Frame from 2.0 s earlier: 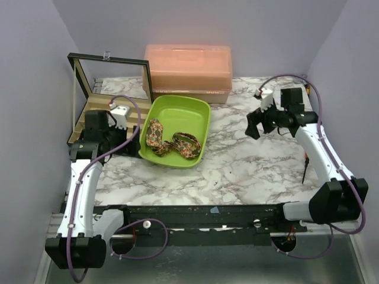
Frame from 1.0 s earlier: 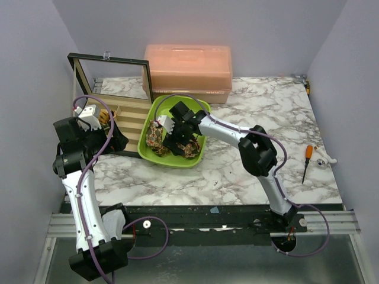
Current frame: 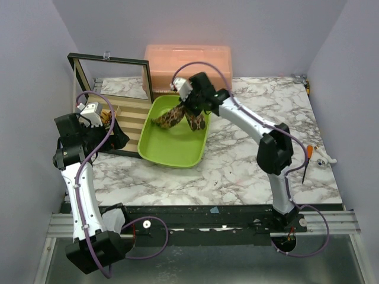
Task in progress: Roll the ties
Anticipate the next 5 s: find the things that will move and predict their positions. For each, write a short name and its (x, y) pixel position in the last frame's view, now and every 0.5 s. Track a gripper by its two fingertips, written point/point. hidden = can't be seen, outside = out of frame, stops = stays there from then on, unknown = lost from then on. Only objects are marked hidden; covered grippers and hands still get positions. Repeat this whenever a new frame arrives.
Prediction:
floral patterned tie: (181, 117) (237, 84) (259, 135) (250, 156) (247, 163) stops
green plastic tray: (175, 131) (175, 131) (175, 131) (175, 131) (175, 131) (188, 133) (191, 133) (187, 133) (192, 123) stops
robot's left gripper: (108, 139)/(128, 137) (133, 124)/(150, 134) (162, 127)/(174, 144) (155, 133)/(168, 148) (148, 152)/(158, 162) (142, 148)/(151, 156) (188, 157)/(191, 170) (205, 170)/(208, 180) (177, 154)/(182, 162) (175, 146)/(184, 160) (167, 140)/(178, 161)
robot's right gripper: (188, 111)/(188, 111) (251, 75)/(251, 75) (249, 142)/(258, 143) (227, 119)/(236, 115) (192, 115)/(193, 114) (218, 134)/(218, 134) (217, 126)/(218, 126) (215, 120)/(215, 120) (224, 131)/(224, 131) (219, 108)/(228, 102) (244, 160)/(256, 151)

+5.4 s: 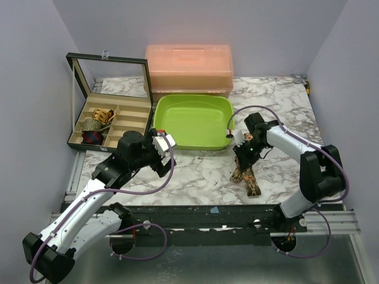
floral patterned tie: (246, 166) (228, 149) (256, 166) (261, 168) (261, 168) (261, 165) (259, 142) (238, 150) (223, 158) stops
robot's left gripper: (165, 144)/(177, 163) (166, 149)/(176, 166) (174, 157)/(179, 176) (226, 165)/(223, 180) (240, 180)/(234, 191) (226, 186)/(226, 186) (213, 151)/(213, 151) (170, 157)/(170, 157) (146, 161)/(149, 165) (135, 147)/(147, 161) (137, 140)/(149, 154)
robot's right gripper: (241, 170)/(242, 169) (229, 135)/(229, 135) (259, 160)/(272, 151) (262, 151)/(273, 144) (282, 151)/(296, 145) (279, 159)/(292, 152) (297, 126)/(297, 126) (265, 165)/(273, 151) (271, 157)/(280, 149) (274, 150)/(285, 146) (282, 149)/(282, 149)

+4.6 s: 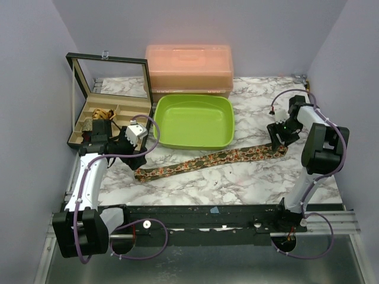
floral patterned tie: (219, 159) (222, 159) (274, 147) (259, 147) (260, 149) (261, 158) (256, 161) stops
robot's left gripper: (135, 147)/(147, 161) (136, 140)/(149, 154) (147, 137)/(158, 154) (154, 137)/(164, 154) (185, 154)/(189, 174) (209, 162)/(209, 165) (190, 173)/(190, 174) (178, 130)/(186, 151) (173, 162)/(186, 171) (175, 166)/(183, 167) (178, 168)/(184, 167)
robot's right gripper: (274, 150)/(285, 146) (282, 149)/(282, 149) (325, 127)/(326, 127) (292, 136)/(302, 133) (267, 132)/(274, 129) (273, 148)/(279, 145) (273, 156)/(280, 153) (265, 117)/(279, 109) (238, 130)/(247, 131) (221, 164)/(222, 165) (217, 164)/(217, 164)

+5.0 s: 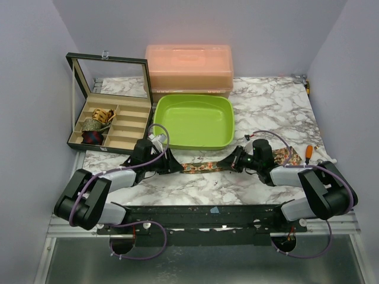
robot's left gripper: (179, 168)/(184, 167) (187, 163)/(187, 163) (175, 166)/(184, 165) (184, 165)/(188, 165) (183, 166)/(189, 165) (183, 166)/(189, 165) (184, 166)/(188, 165) (184, 166)/(186, 166) (183, 165)/(188, 164) (179, 164)/(179, 164) (183, 159)/(183, 159)
robot's right gripper: (217, 163)/(218, 163) (222, 167)/(222, 167) (222, 163)/(222, 163) (219, 159)/(227, 155) (206, 170)/(206, 155) (203, 176)/(200, 162) (202, 174)/(200, 157) (201, 171)/(200, 161) (199, 167)/(198, 160) (207, 165)/(207, 151) (229, 162)/(232, 149)

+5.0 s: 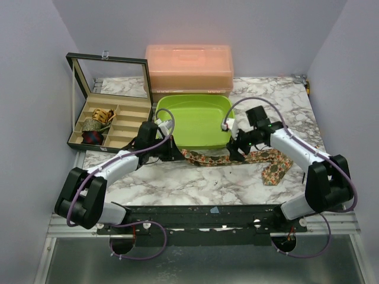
floral patterned tie: (251, 159) (261, 160) (264, 160) (263, 161) (262, 163) (261, 164) (255, 171) (249, 174) stops
robot's left gripper: (185, 158)/(185, 158) (221, 154)/(221, 154) (238, 153)/(243, 155) (214, 136)/(224, 148) (200, 147)/(207, 166) (201, 149)/(205, 170) (197, 162)/(202, 176) (204, 172)/(205, 192) (205, 173)/(205, 179) (199, 153)/(205, 171) (193, 170)/(202, 174)
robot's right gripper: (230, 159)/(234, 147) (247, 144)/(255, 141) (256, 145)/(263, 145) (251, 157)/(257, 145) (245, 168)/(244, 151) (245, 162)/(244, 155) (232, 177)/(231, 170) (233, 182)/(230, 165) (231, 179)/(230, 169) (230, 176)/(231, 160) (220, 164)/(221, 164)

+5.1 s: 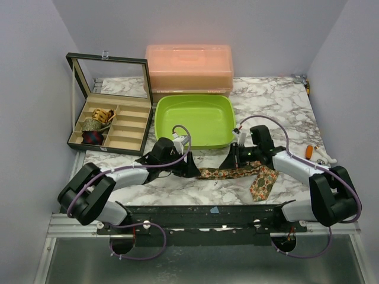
robot's left gripper: (193, 171)/(201, 173) (196, 171)/(203, 171) (209, 166)/(209, 166) (213, 162)/(213, 162) (214, 162)/(214, 162) (226, 160)/(226, 160) (229, 160)/(229, 160) (230, 161)/(230, 161) (231, 161)/(231, 161) (230, 163)/(230, 163) (232, 158)/(233, 158)
robot's right gripper: (220, 167)/(220, 167) (219, 170)/(219, 170) (217, 171)/(217, 171) (221, 166)/(222, 166) (237, 165)/(239, 166) (234, 169)/(236, 169) (233, 161)/(240, 164) (230, 162)/(238, 166) (228, 162)/(234, 165) (227, 164)/(233, 167) (229, 168)/(231, 169)

